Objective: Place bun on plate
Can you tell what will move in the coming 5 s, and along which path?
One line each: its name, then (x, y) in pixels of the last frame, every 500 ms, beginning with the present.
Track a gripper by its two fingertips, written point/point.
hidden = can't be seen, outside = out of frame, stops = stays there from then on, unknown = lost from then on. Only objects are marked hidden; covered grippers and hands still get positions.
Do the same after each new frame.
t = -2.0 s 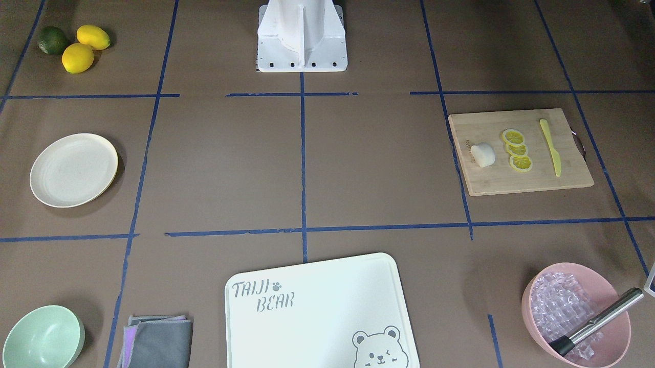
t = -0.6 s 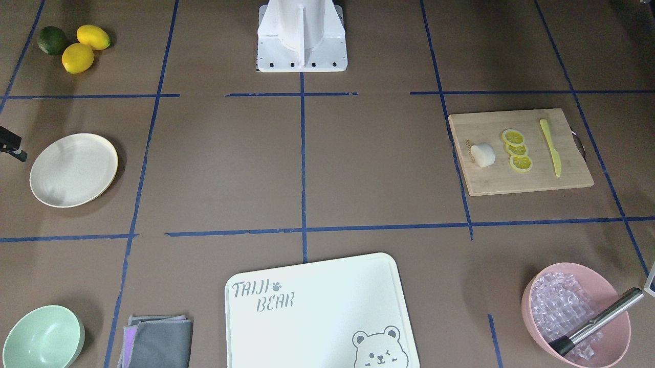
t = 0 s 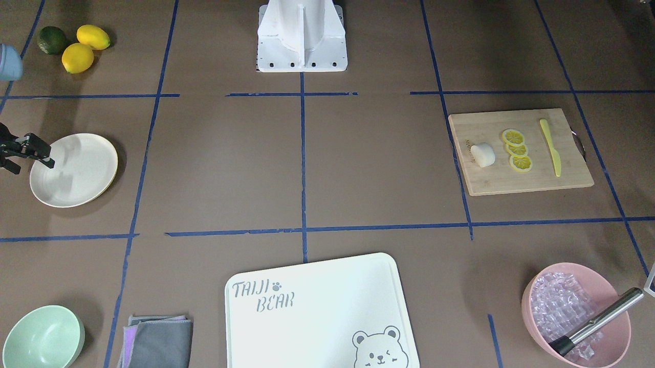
round white plate: (74, 170) (95, 175) (117, 181) (174, 183) (256, 178) (298, 168) (303, 167) stops
robot's left gripper: outside outside outside outside outside outside outside outside outside outside outside/(646, 157)
robot's right gripper: (53, 166)/(21, 171) (47, 169)/(39, 171) (65, 180)/(62, 181) (132, 196)/(130, 197) (225, 183)/(224, 183) (262, 171)/(261, 171) (269, 167)/(255, 170) (221, 189)/(183, 193) (84, 217)/(33, 228) outside outside

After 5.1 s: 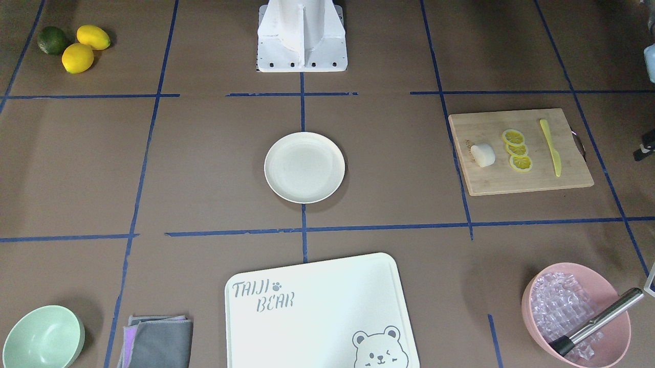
small white bun: (483, 154) (483, 154) (483, 154) (483, 154) (462, 155) (403, 157) (344, 159) (310, 162) (302, 166) stops
robot's left gripper: outside/(635, 158) (577, 164)/(542, 160) (507, 156)/(475, 158) (495, 156)/(471, 158) (480, 156)/(472, 156) (438, 161)/(430, 161) (356, 156)/(345, 156) (306, 168)/(295, 168) (312, 171)/(289, 170) (350, 167)/(314, 168) (460, 163)/(422, 156)

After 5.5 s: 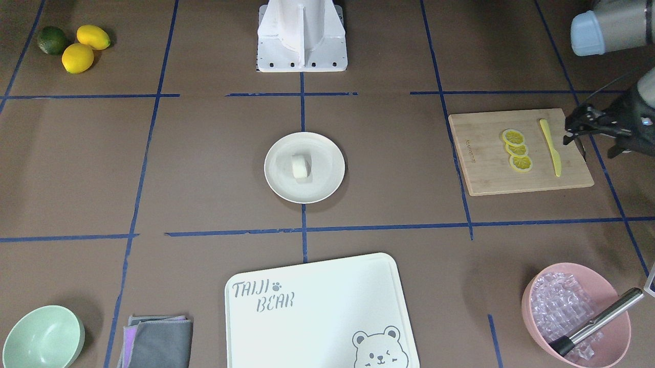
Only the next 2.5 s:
robot's left gripper: (605, 155)/(564, 143) outside/(653, 131) outside stops

